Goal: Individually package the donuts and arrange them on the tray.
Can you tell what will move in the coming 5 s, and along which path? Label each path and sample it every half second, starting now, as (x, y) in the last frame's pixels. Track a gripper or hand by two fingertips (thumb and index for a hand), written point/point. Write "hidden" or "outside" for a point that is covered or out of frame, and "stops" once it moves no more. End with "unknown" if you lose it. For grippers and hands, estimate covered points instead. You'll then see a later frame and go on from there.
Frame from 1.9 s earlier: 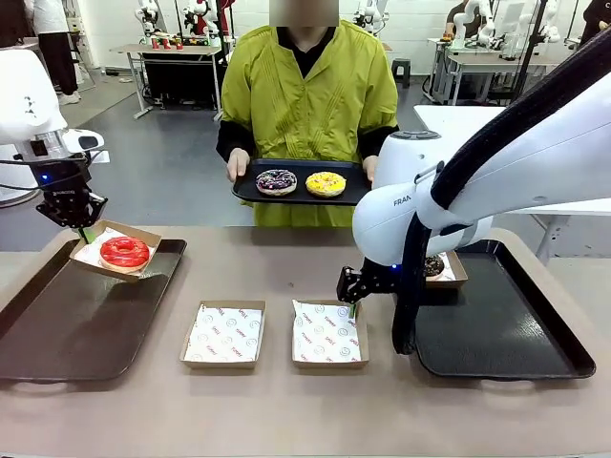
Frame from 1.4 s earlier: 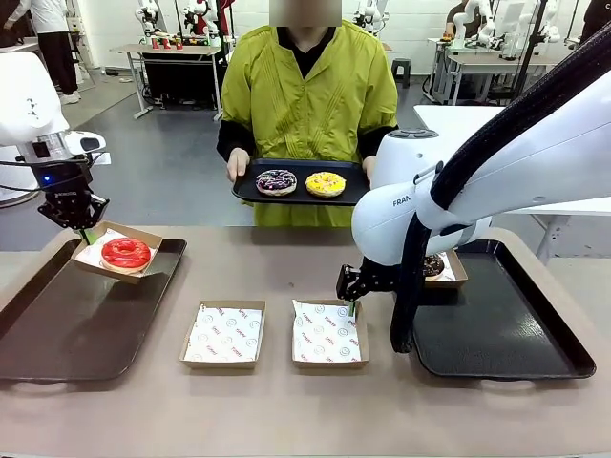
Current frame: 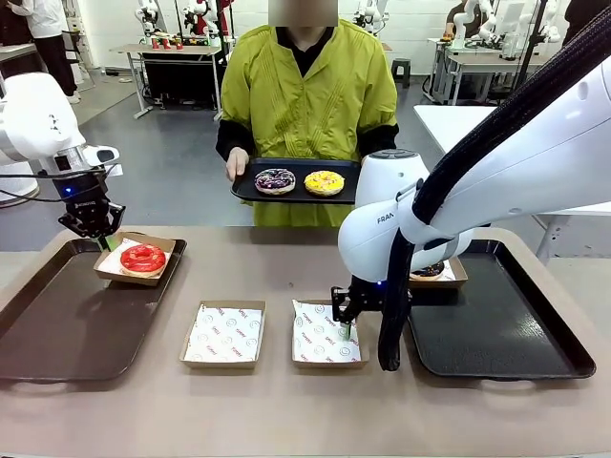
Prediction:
paper-lined cardboard box: (329, 334) (331, 334) (331, 333) (332, 316) (338, 246) (340, 225) stops
yellow sprinkled donut: (324, 183) (324, 184) (324, 185) (324, 185) (325, 184) (324, 182) (324, 181) (324, 180) (318, 176) (328, 197) (339, 218)
hand on the left: (240, 174)/(233, 181) (240, 175)/(233, 182) (241, 176)/(233, 183) (241, 175)/(233, 183) (240, 173)/(232, 182) (255, 147)/(246, 164) (293, 156)/(287, 172) (336, 175)/(334, 189) (329, 165)/(330, 181) (339, 179)/(337, 198) (328, 188)/(319, 208)
robot's left gripper: (116, 248)/(101, 250) (120, 247)/(98, 250) (126, 243)/(88, 248) (125, 234)/(87, 242) (65, 190)/(41, 216) outside outside stops
robot's right gripper: (368, 339)/(362, 339) (365, 338)/(362, 337) (363, 336)/(362, 336) (362, 321)/(361, 321) (372, 241)/(371, 241) (370, 221)/(370, 221) stops

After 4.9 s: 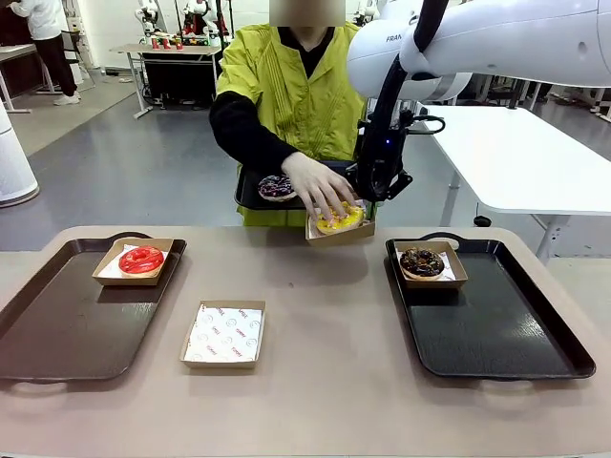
paper-lined cardboard box: (340, 220) (340, 221) (390, 211) (430, 240) (470, 270) (492, 287) (489, 287) (486, 287) (481, 297) (479, 313) (479, 320)
yellow sprinkled donut: (339, 218) (339, 218) (383, 210) (421, 240) (459, 269) (481, 287) (479, 287) (476, 286) (472, 297) (470, 312) (470, 319)
dark purple donut with white drizzle: (278, 188) (268, 187) (250, 184) (257, 184) (263, 183) (269, 183) (272, 182) stops
small black serving tray: (306, 186) (297, 185) (278, 184) (285, 184) (292, 183) (297, 183) (301, 183) stops
hand on the left: (351, 195)/(345, 216) (234, 159)/(217, 179) (214, 177)/(206, 183) (220, 177)/(213, 183) (227, 177)/(219, 182) (232, 176)/(225, 182) (235, 175)/(228, 181) stops
hand on the right: (369, 177)/(375, 185) (363, 178)/(369, 185) (347, 179)/(353, 187) (353, 179)/(360, 186) (360, 178)/(366, 186) (365, 177)/(372, 185) (368, 177)/(375, 185) (372, 177)/(379, 185) stops
robot's left gripper: outside outside outside (81, 182)/(47, 216) (161, 231)/(116, 249) (194, 266)/(148, 273) (208, 301)/(162, 303) (204, 293)/(157, 296) (207, 302)/(160, 305) (217, 314)/(170, 315) (219, 320)/(173, 322)
robot's right gripper: (371, 218)/(370, 217) (371, 218)/(370, 217) (414, 209)/(413, 209) (505, 240)/(504, 240) (524, 275)/(524, 275) (523, 287)/(522, 286) (523, 285)/(522, 285) (523, 285)/(522, 285) (509, 296)/(508, 295) (509, 313)/(508, 312) (509, 317)/(506, 317)

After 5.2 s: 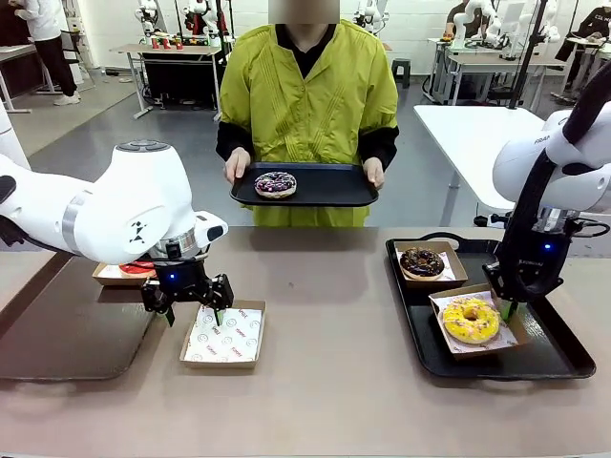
paper-lined cardboard box: (224, 335) (224, 335) (227, 334) (222, 299) (218, 259) (219, 210) (227, 200) (229, 198) (229, 199) (229, 200) (224, 202)
dark purple donut with white drizzle: (275, 185) (275, 184) (274, 183) (274, 181) (274, 179) (274, 177) (274, 177) (269, 148) (261, 154) (236, 199) (231, 202)
hand on the left: (239, 177)/(232, 183) (240, 176)/(232, 182) (239, 175)/(231, 182) (238, 171)/(231, 181) (241, 163)/(234, 174) (263, 144)/(254, 159) (286, 168)/(285, 182) (287, 144)/(279, 155) (285, 144)/(272, 155) (263, 196)/(241, 212) (244, 187)/(227, 199)
robot's left gripper: (212, 326)/(184, 326) (213, 324)/(187, 325) (201, 326)/(198, 326) (202, 319)/(202, 319) (182, 243)/(182, 243) (190, 195)/(190, 195) (200, 188)/(199, 188) stops
robot's right gripper: (524, 318)/(492, 314) (533, 316)/(486, 310) (535, 314)/(486, 308) (530, 307)/(483, 298) (577, 263)/(557, 232) outside outside outside stops

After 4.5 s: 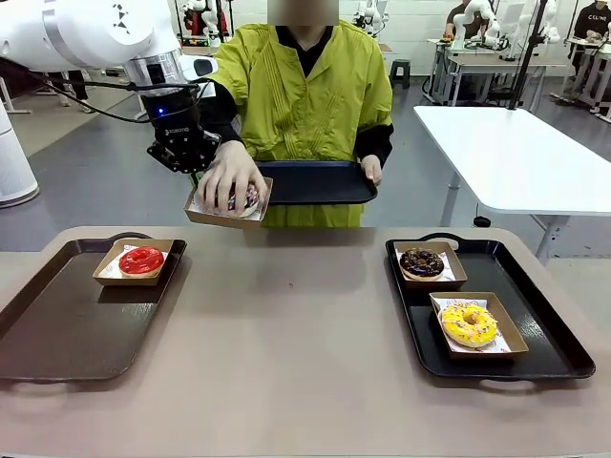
paper-lined cardboard box: (229, 200) (224, 202) (220, 203) (163, 217) (70, 252) (52, 274) (52, 276) (58, 286) (68, 301) (78, 317) (79, 323)
dark purple donut with white drizzle: (236, 199) (231, 202) (227, 204) (172, 219) (80, 256) (59, 280) (60, 282) (66, 292) (75, 307) (85, 321) (85, 326)
small black serving tray: (305, 183) (295, 185) (286, 188) (281, 189) (295, 187) (336, 178) (385, 161) (428, 156) (466, 166) (503, 175) (513, 181)
hand on the left: (263, 196)/(241, 212) (244, 187)/(227, 199) (225, 179)/(213, 187) (213, 176)/(205, 183) (226, 181)/(222, 192) (274, 178)/(275, 192) (343, 168)/(349, 178) (406, 165)/(414, 175) (462, 178)/(468, 188) (519, 190)/(522, 201) (530, 196)/(533, 206)
hand on the right: (369, 177)/(377, 184) (361, 180)/(368, 187) (352, 183)/(359, 191) (347, 185)/(355, 192) (356, 179)/(364, 185) (381, 160)/(389, 164) (403, 138)/(414, 140) (422, 132)/(433, 131) (446, 143)/(455, 142) (471, 154)/(477, 152) (481, 160)/(486, 157)
robot's left gripper: (201, 189)/(201, 189) (201, 189)/(201, 189) (201, 189)/(201, 189) (151, 190)/(150, 190) (30, 236)/(30, 236) (19, 258)/(19, 258) (17, 256)/(16, 257) (33, 278)/(32, 278) (48, 295)/(48, 295) (66, 300)/(39, 300) (64, 296)/(41, 296)

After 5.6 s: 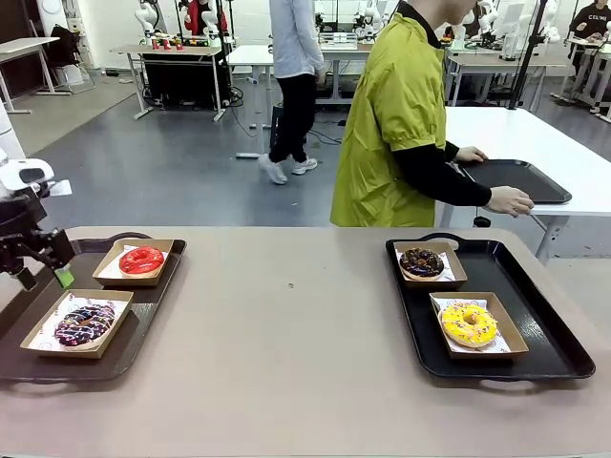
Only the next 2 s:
robot's left gripper: (66, 284)/(33, 287) outside outside outside outside

